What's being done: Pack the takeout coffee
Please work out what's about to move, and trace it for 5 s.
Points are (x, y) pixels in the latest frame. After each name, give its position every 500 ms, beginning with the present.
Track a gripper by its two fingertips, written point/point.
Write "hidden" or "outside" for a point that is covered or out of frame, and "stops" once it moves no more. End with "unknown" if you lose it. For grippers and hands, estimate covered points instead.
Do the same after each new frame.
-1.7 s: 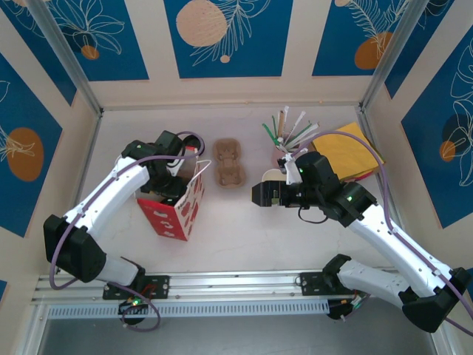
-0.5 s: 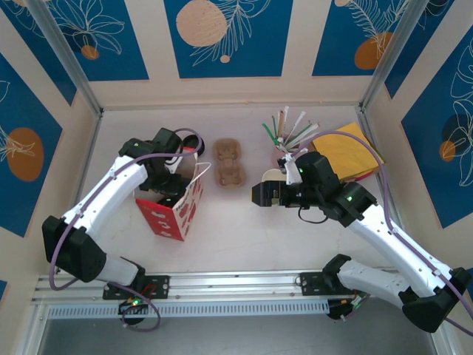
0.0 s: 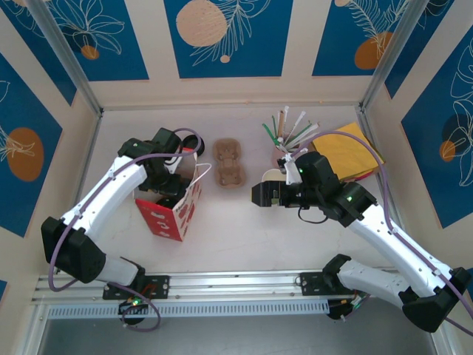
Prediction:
robot's left gripper: (157, 189)/(183, 195) (157, 189)/(184, 195) (157, 187)/(184, 193) (156, 188)/(184, 193) (155, 187)/(183, 192) (153, 183)/(181, 188) (150, 177)/(178, 182) (147, 168)/(176, 172) (140, 153)/(171, 155) (138, 140)/(171, 139) (186, 128)/(219, 132)
robot's right gripper: (252, 194)/(275, 194) (223, 196)/(243, 193) (183, 205)/(203, 198) (176, 207)/(193, 202) (176, 208)/(194, 202) (176, 208)/(194, 202) (178, 208)/(201, 200) (191, 204)/(213, 192) (212, 202)/(235, 191) (234, 191)/(259, 184) (265, 183)/(292, 183)

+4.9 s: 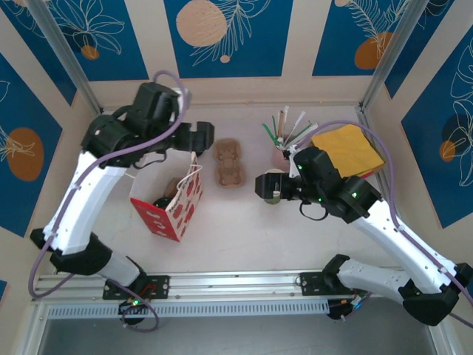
green wrapped straw: (295, 138) (295, 138) (295, 138) (295, 138) (295, 138) (295, 138) (294, 138) (293, 138) (294, 125) (275, 117) (219, 126)
robot's left gripper: (175, 129)/(208, 133) (223, 138)/(255, 146) (214, 129)/(244, 139) (204, 125)/(234, 134) (205, 125)/(234, 134) (202, 123)/(232, 130) (202, 123)/(231, 130) (201, 124)/(231, 131) (190, 119)/(220, 125) (157, 115)/(192, 119) (117, 137)/(155, 136)
robot's right gripper: (259, 183)/(286, 182) (290, 178)/(316, 183) (297, 157)/(311, 161) (305, 141)/(316, 145) (307, 125)/(314, 128) (307, 120)/(314, 123) (306, 123)/(313, 125) (309, 122)/(309, 122) (314, 104)/(314, 104) (305, 100)/(305, 100) (240, 110)/(240, 109)

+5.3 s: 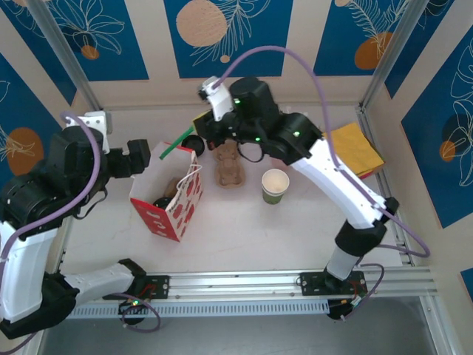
green wrapped straw: (179, 141) (172, 166) (170, 186) (170, 192) stops
robot's left gripper: (102, 146)/(141, 143) (102, 151)/(140, 148) (110, 154)/(148, 154) (114, 169)/(150, 171) (119, 171)/(155, 173) (132, 166)/(167, 169) (139, 163)/(173, 168) (147, 162)/(179, 167) stops
robot's right gripper: (196, 122)/(196, 122) (177, 147)/(178, 147) (167, 156)/(181, 143) (169, 149)/(191, 131) (197, 131)/(224, 117) (263, 122)/(292, 120) (298, 141)/(326, 146) (332, 145)/(358, 157) (332, 144)/(354, 156) (331, 148)/(351, 159) (336, 155)/(346, 159)

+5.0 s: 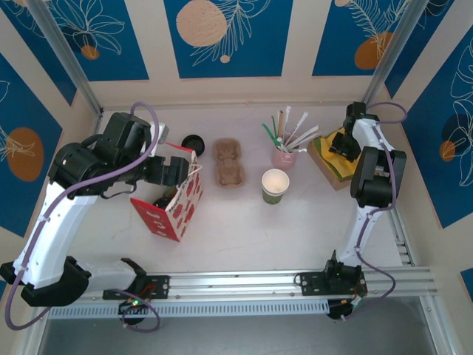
yellow napkin: (347, 152) (347, 141) (347, 130) (319, 112) (284, 92) (260, 86) (243, 91) (208, 101) (169, 124) (156, 141) (153, 149)
brown wrapped straw: (283, 132) (283, 132) (283, 132) (264, 133) (240, 135) (235, 143) (241, 154) (245, 161) (245, 161) hidden hidden
robot's left gripper: (150, 162)/(182, 168) (150, 162)/(182, 169) (145, 158)/(179, 164) (142, 155)/(176, 159) (124, 159)/(160, 159) (116, 164)/(153, 163) (117, 163)/(154, 162) (105, 167)/(142, 164) (89, 175)/(127, 172) (86, 178)/(125, 175) (85, 178)/(124, 175)
robot's right gripper: (337, 155)/(346, 159) (344, 152)/(344, 152) (345, 136)/(345, 136) (318, 113)/(319, 113) (277, 92)/(277, 92) (270, 91)/(270, 91) (265, 93)/(265, 93) (203, 110)/(203, 110) (166, 127)/(166, 127) (156, 148)/(156, 148) (152, 155)/(152, 155)

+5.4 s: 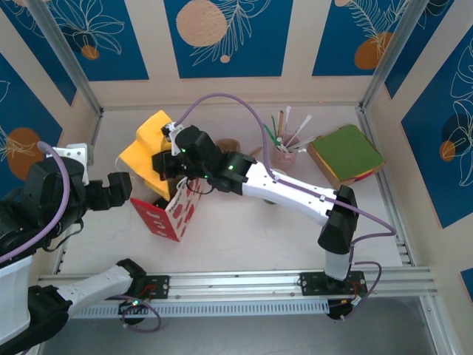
yellow napkin: (152, 154) (157, 159) (160, 175) stops
robot's left gripper: (85, 178)/(124, 175) (85, 178)/(124, 175) (86, 179)/(125, 176) (88, 179)/(127, 176) (119, 171)/(151, 173) (152, 156)/(172, 160) (161, 150)/(178, 153) (163, 168)/(181, 170) (164, 170)/(176, 172) (164, 178)/(173, 179) (154, 149)/(172, 149)
robot's right gripper: (154, 160)/(154, 160) (150, 164)/(163, 161) (151, 170)/(170, 165) (149, 165)/(170, 158) (158, 147)/(180, 141) (218, 134)/(249, 131) (235, 138)/(265, 137) (236, 137)/(265, 138) (233, 138)/(261, 138) stops

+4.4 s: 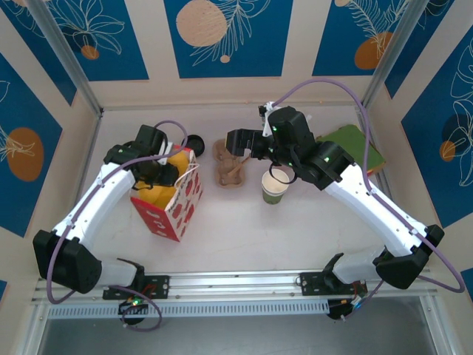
red patterned paper bag: (166, 192) (166, 192) (166, 192) (166, 192) (166, 192) (166, 192) (167, 192) (169, 192) (174, 192) (183, 192) (184, 192)
yellow napkin: (162, 181) (162, 179) (163, 177) (163, 177) (163, 177) (163, 177) (164, 177) (165, 177) (172, 178) (180, 178) (182, 178)
robot's left gripper: (163, 178)/(173, 179) (160, 163)/(173, 163) (138, 127)/(165, 126) (96, 128)/(127, 118) (99, 180)/(125, 170) (115, 183)/(139, 172) (126, 203)/(137, 192) (143, 216)/(147, 210) (155, 224)/(159, 216) (165, 226)/(169, 217) (120, 208)/(138, 188)
robot's right gripper: (231, 138)/(260, 139) (231, 139)/(259, 140) (243, 135)/(272, 137) (284, 141)/(312, 147) (316, 163)/(343, 171) (318, 163)/(344, 172) (316, 163)/(341, 172) (314, 161)/(339, 170) (311, 161)/(337, 170) (309, 162)/(334, 170) (306, 163)/(333, 168)

